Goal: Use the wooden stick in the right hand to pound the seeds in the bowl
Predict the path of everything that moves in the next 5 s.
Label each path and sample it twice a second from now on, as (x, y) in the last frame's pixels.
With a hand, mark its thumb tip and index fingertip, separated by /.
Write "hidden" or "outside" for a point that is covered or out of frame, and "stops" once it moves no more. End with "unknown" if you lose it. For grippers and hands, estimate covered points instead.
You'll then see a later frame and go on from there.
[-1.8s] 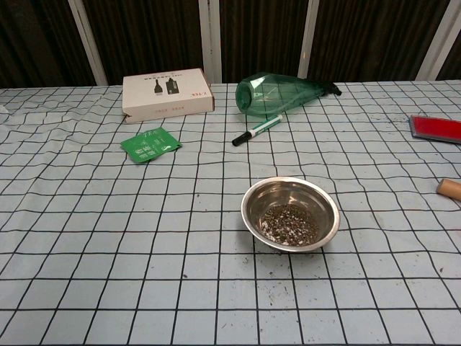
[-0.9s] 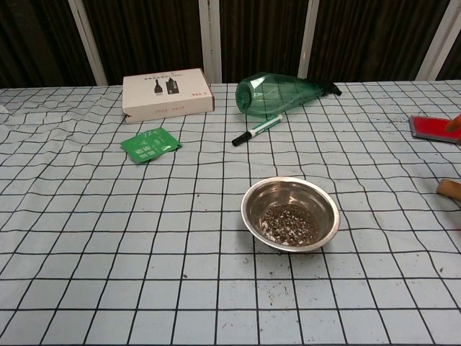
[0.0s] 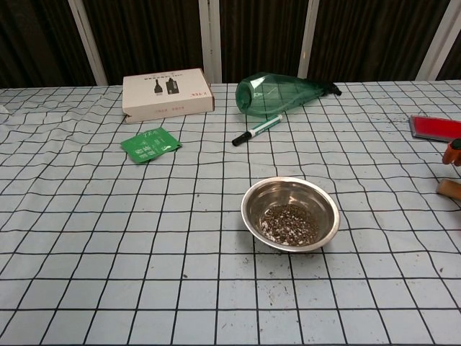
wooden stick: (452, 190) (452, 190) (452, 190) (451, 189) (450, 190) (449, 186) (447, 177) (447, 155) (453, 119) (460, 85) hidden
right robot hand: (457, 164)/(445, 161) (460, 172)/(449, 169) (460, 192)/(457, 181) (460, 195)/(457, 182) (460, 198)/(456, 184) (460, 199)/(453, 180) (457, 192)/(451, 170) (454, 172)/(451, 145) outside outside outside

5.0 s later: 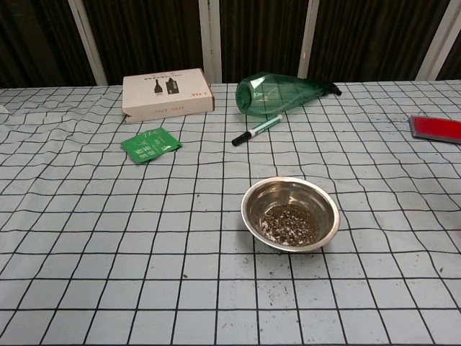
wooden stick: hidden (450, 130) (437, 98) (403, 90) (366, 101) (333, 117) (324, 131) (316, 144) (324, 115) (326, 141) (328, 134)
right robot hand: outside outside outside (425, 20)/(439, 0) (388, 42)/(411, 16) (346, 69)/(377, 37) (334, 89)/(364, 55) (325, 105)/(354, 70) (335, 74)/(368, 36) (336, 105)/(366, 68) (335, 98)/(367, 61)

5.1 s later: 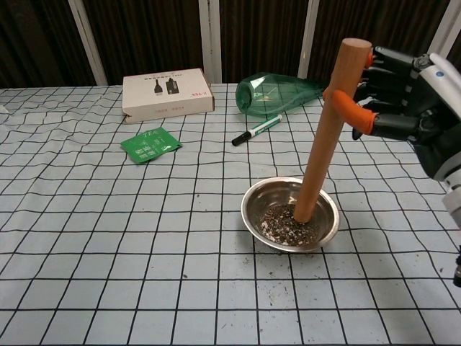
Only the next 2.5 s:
wooden stick: (328, 133) (324, 142) (333, 132) (366, 74) (438, 126) (451, 182)
right robot hand: (335, 96)/(367, 59) (328, 107)/(360, 69) (333, 95)/(364, 65) (374, 13)/(404, 8) outside outside

